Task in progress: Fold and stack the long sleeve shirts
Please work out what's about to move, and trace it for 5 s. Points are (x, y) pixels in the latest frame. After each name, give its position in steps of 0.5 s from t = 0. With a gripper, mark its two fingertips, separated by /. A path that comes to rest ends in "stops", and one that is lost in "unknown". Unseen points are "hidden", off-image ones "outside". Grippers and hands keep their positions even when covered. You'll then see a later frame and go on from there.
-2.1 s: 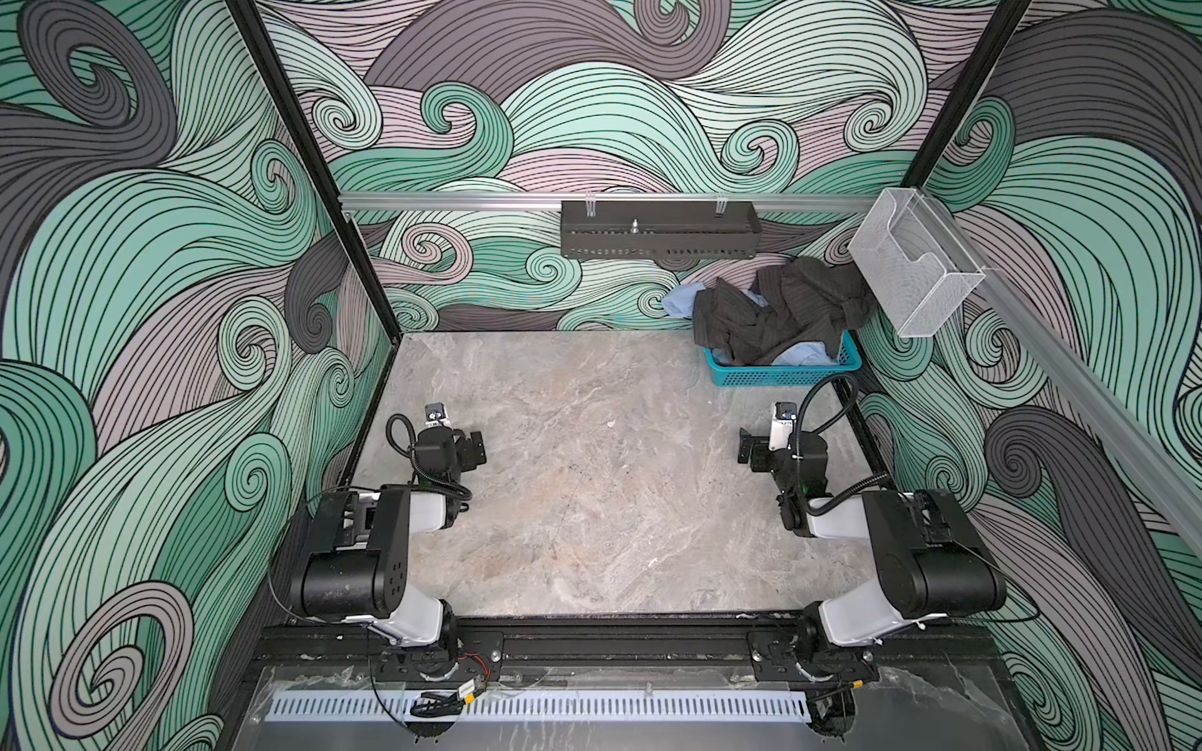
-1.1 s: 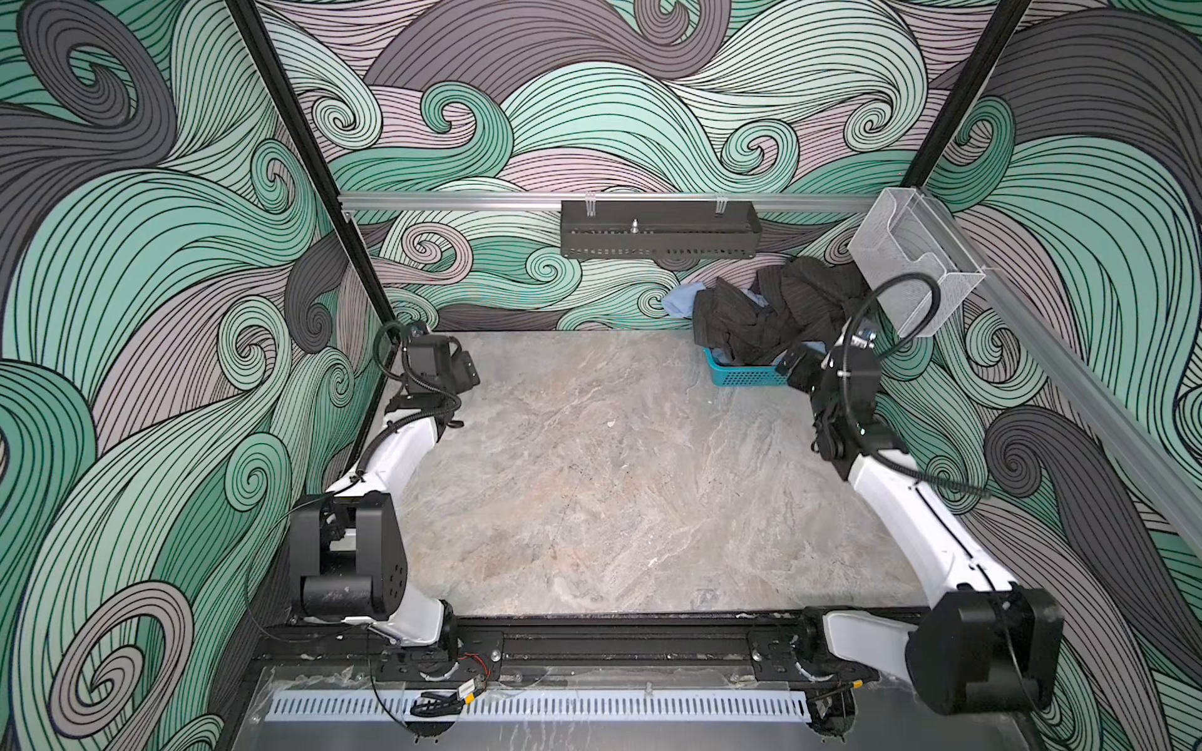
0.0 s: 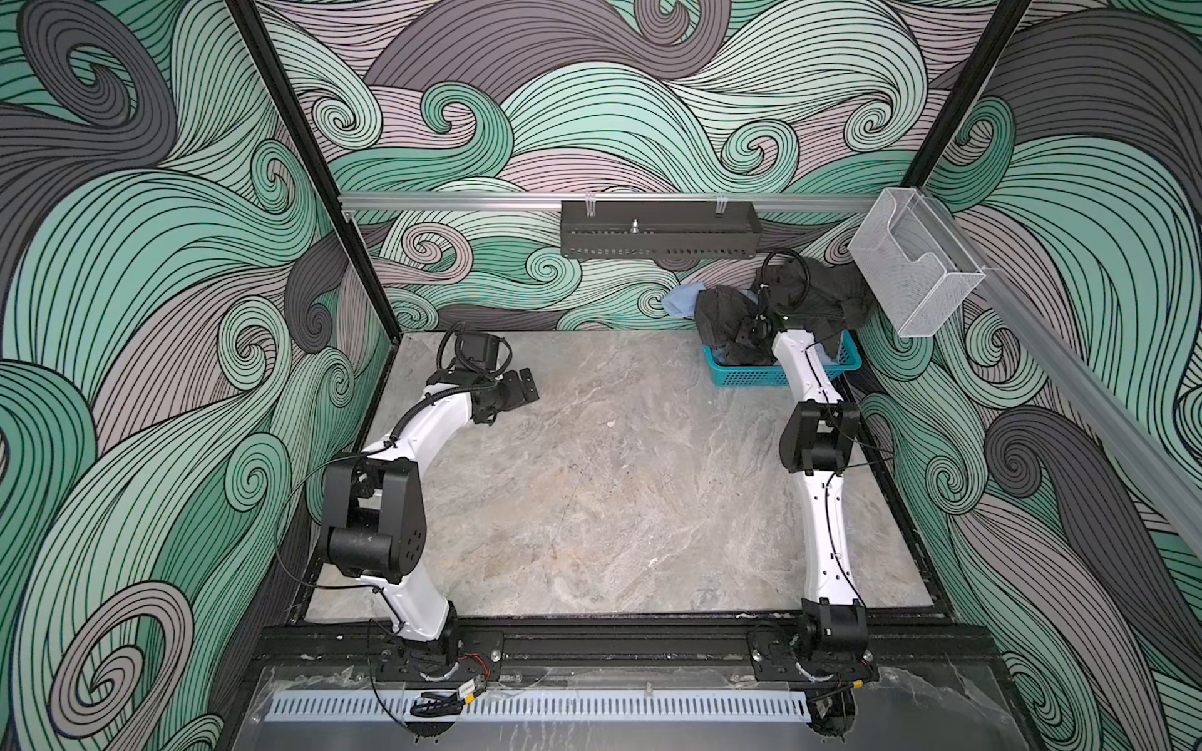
dark grey pinstriped shirt: (781, 310) (778, 312) (761, 329) (637, 377) (599, 477) (599, 477) (599, 477) (599, 473) (593, 456) (573, 437) (575, 435)
robot's left gripper: (497, 407)/(536, 390) (492, 404)/(533, 387) (471, 416)/(515, 398) (441, 428)/(490, 409) (430, 446)/(481, 427) (475, 485)/(517, 470) (580, 413)/(621, 421) (619, 415)/(633, 420) (481, 367)/(482, 367) (464, 406)/(465, 405) (486, 422)/(488, 421)
robot's right gripper: (744, 334)/(762, 341) (770, 307)/(771, 308) (785, 247)/(787, 248) (666, 296)/(668, 296) (623, 415)/(648, 405) (656, 458)/(690, 455) (663, 492)/(696, 505) (657, 478)/(674, 490) (679, 409)/(680, 409) (654, 381)/(655, 381) (655, 372)/(685, 362)

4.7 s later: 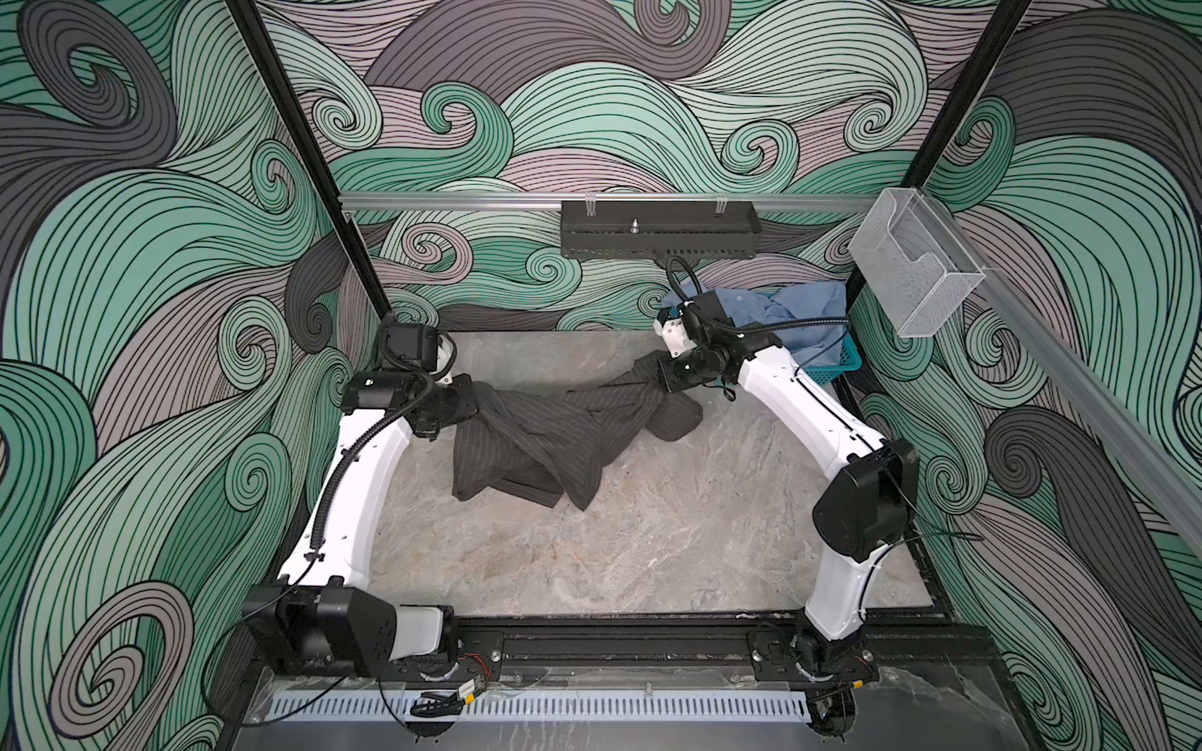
dark grey pinstriped shirt: (565, 430) (581, 438) (597, 446) (601, 449) (601, 449) (598, 445) (595, 437) (611, 437) (609, 424) (587, 421) (569, 470)
robot's left gripper: (466, 407)/(472, 404) (486, 439)/(500, 432) (450, 459)/(478, 442) (435, 463)/(463, 443) (436, 465)/(463, 444) (437, 465)/(464, 444) (451, 461)/(476, 442) (512, 463)/(541, 450) (543, 449)/(544, 449) (498, 366)/(499, 366) (517, 424)/(517, 424)
robot's right gripper: (662, 378)/(663, 378) (636, 408)/(676, 390) (530, 474)/(556, 436) (503, 443)/(514, 426) (507, 440)/(510, 436) (503, 443)/(509, 436) (542, 404)/(543, 403) (665, 366)/(666, 365) (771, 369)/(773, 369) (776, 285)/(777, 284) (694, 353)/(718, 347)

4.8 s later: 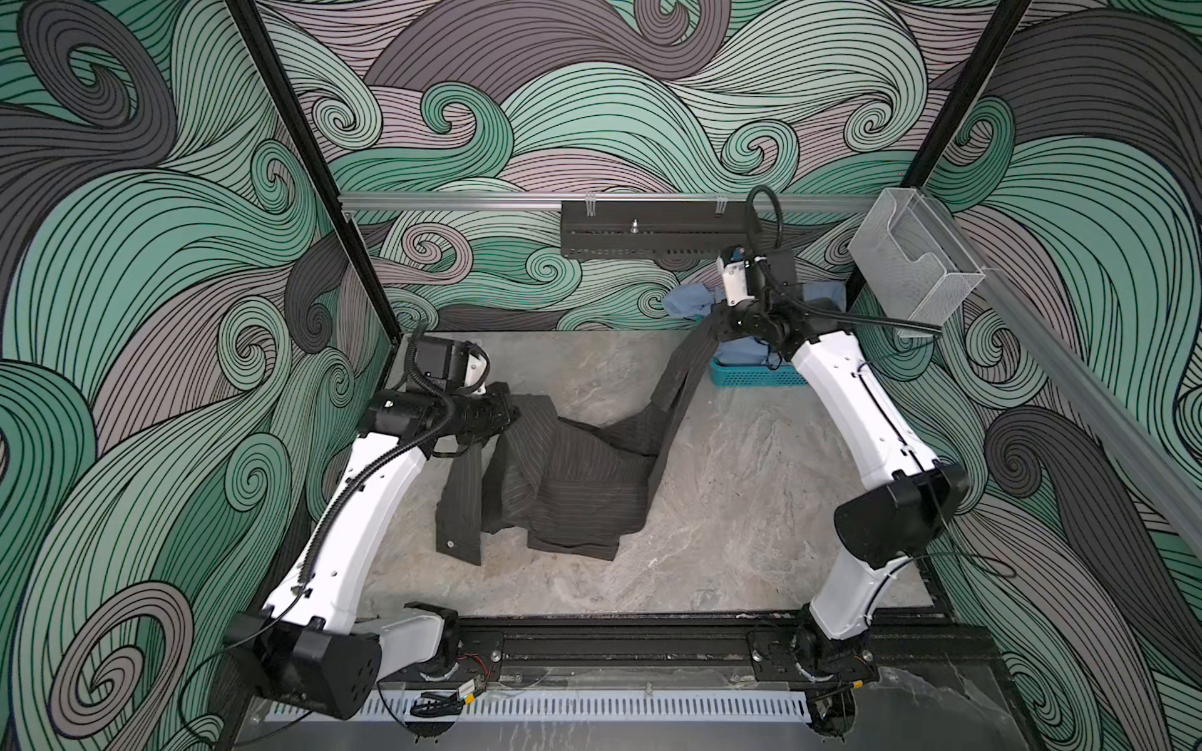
dark grey pinstriped shirt: (571, 467) (567, 473) (567, 471) (565, 475) (575, 486) (575, 486) (577, 487) (593, 491) (624, 499) (640, 502) (642, 501)
robot's left gripper: (516, 412)/(517, 412) (512, 424)/(513, 424) (488, 430)/(496, 424) (469, 435)/(489, 420) (458, 457)/(483, 440) (408, 454)/(439, 425) (404, 454)/(434, 425) (432, 470)/(460, 443) (484, 515)/(511, 492) (494, 529)/(522, 504) (495, 513)/(512, 498)
robot's right gripper: (724, 311)/(725, 311) (668, 370)/(701, 356) (583, 501)/(596, 493) (599, 538)/(609, 531) (615, 534)/(635, 516) (493, 522)/(524, 498) (512, 497)/(513, 497) (622, 444)/(623, 443) (754, 447)/(755, 446) (766, 458)/(767, 458) (772, 462)/(773, 461)

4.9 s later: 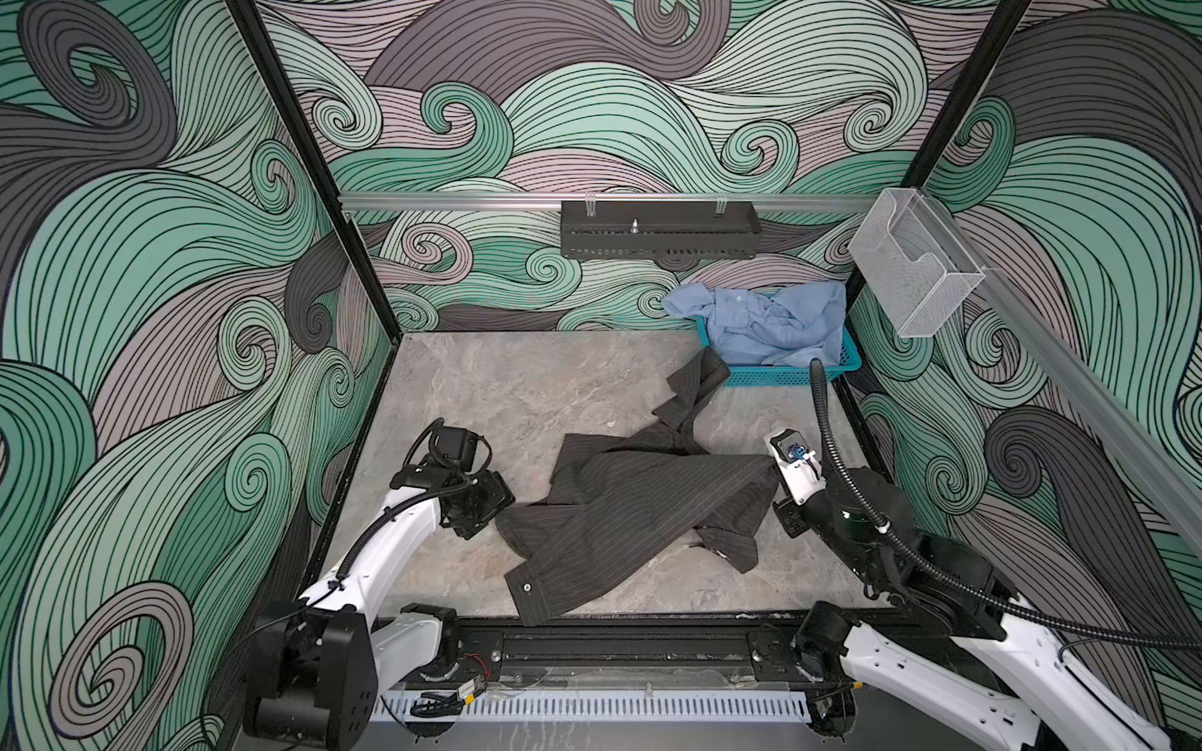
dark grey pinstriped shirt: (642, 501) (642, 501) (636, 445) (620, 358) (603, 396) (599, 438) (599, 462) (599, 480) stops
robot's left gripper: (489, 522)/(514, 499) (504, 504)/(505, 503) (468, 395)/(469, 395) (414, 246)/(414, 245) (453, 437)/(454, 436) (449, 433)/(450, 432) (429, 411)/(430, 411) (459, 407)/(460, 406) (466, 392)/(467, 391) stops
robot's right gripper: (771, 461)/(772, 460) (773, 463)/(774, 462) (767, 436)/(768, 435) (756, 281)/(757, 280) (719, 451)/(719, 450) (730, 474)/(731, 473) (751, 466)/(752, 465) (718, 436)/(719, 435) (671, 447)/(698, 419) (616, 572)/(631, 549) (605, 572)/(621, 554)

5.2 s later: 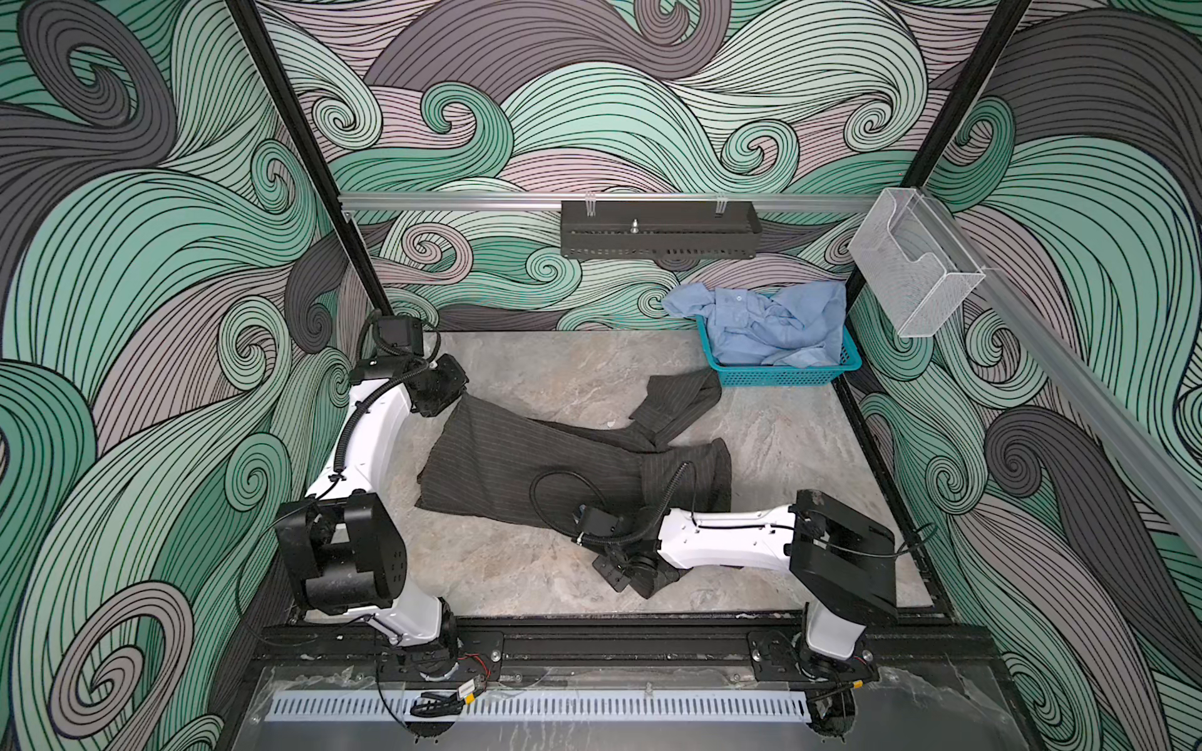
robot's left gripper: (464, 388)/(465, 387) (463, 388)/(464, 388) (463, 396)/(464, 395) (459, 419)/(460, 418) stops
robot's right gripper: (613, 561)/(617, 557) (633, 533)/(633, 533) (659, 379)/(660, 378) (631, 363)/(645, 354) (674, 429)/(701, 415) (695, 487)/(723, 472) (698, 451)/(726, 446) (690, 448)/(702, 447) (702, 447)/(727, 444) (695, 446)/(712, 444) (706, 450)/(707, 450)

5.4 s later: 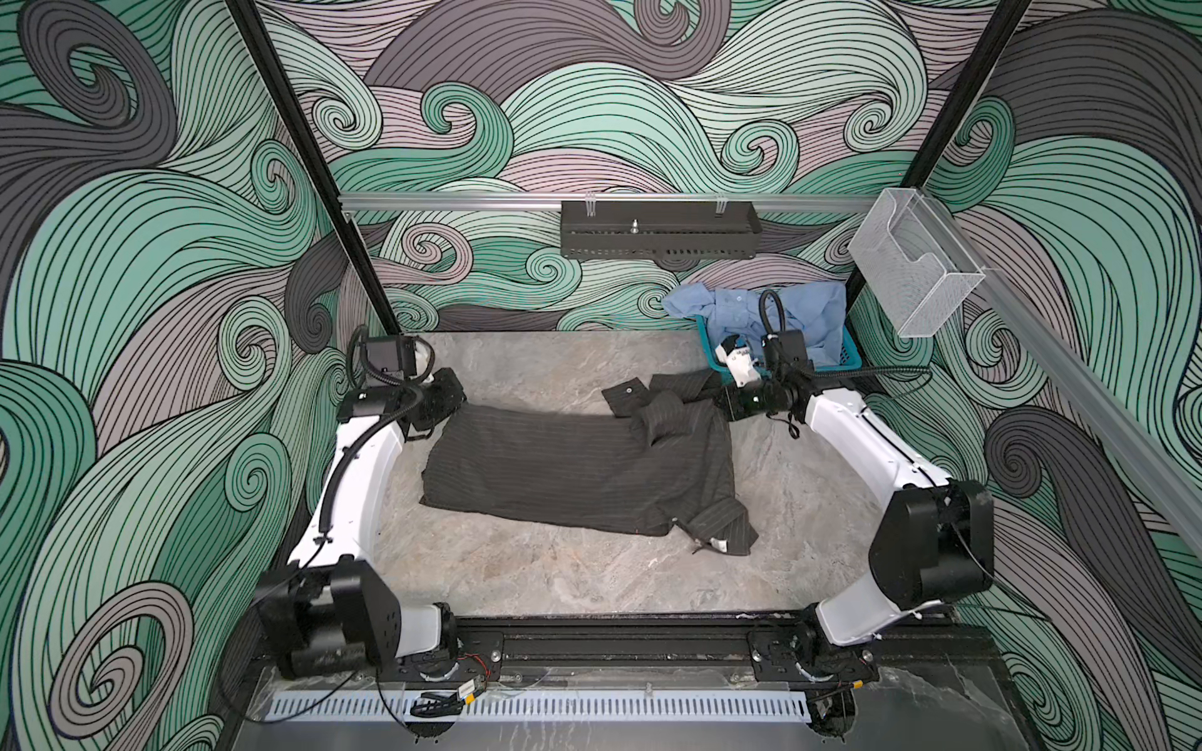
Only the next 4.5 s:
dark grey pinstriped shirt: (595, 466) (585, 400) (587, 393) (593, 447) (596, 463) (597, 467) (597, 467) (596, 469) (591, 474) (588, 477)
robot's left gripper: (461, 396)/(462, 396) (423, 248)/(424, 247) (447, 413)/(448, 412) (446, 495)/(446, 495) (426, 472)/(446, 451) (475, 512)/(495, 491) (466, 537)/(490, 509) (464, 525)/(488, 497) (446, 502)/(471, 473) (429, 484)/(454, 454)
robot's right gripper: (715, 402)/(716, 402) (711, 264)/(712, 263) (696, 449)/(697, 448) (724, 547)/(724, 546) (703, 530)/(718, 488) (671, 424)/(709, 413) (645, 401)/(678, 394) (665, 397)/(665, 397) (648, 423)/(648, 422) (599, 574)/(600, 573)

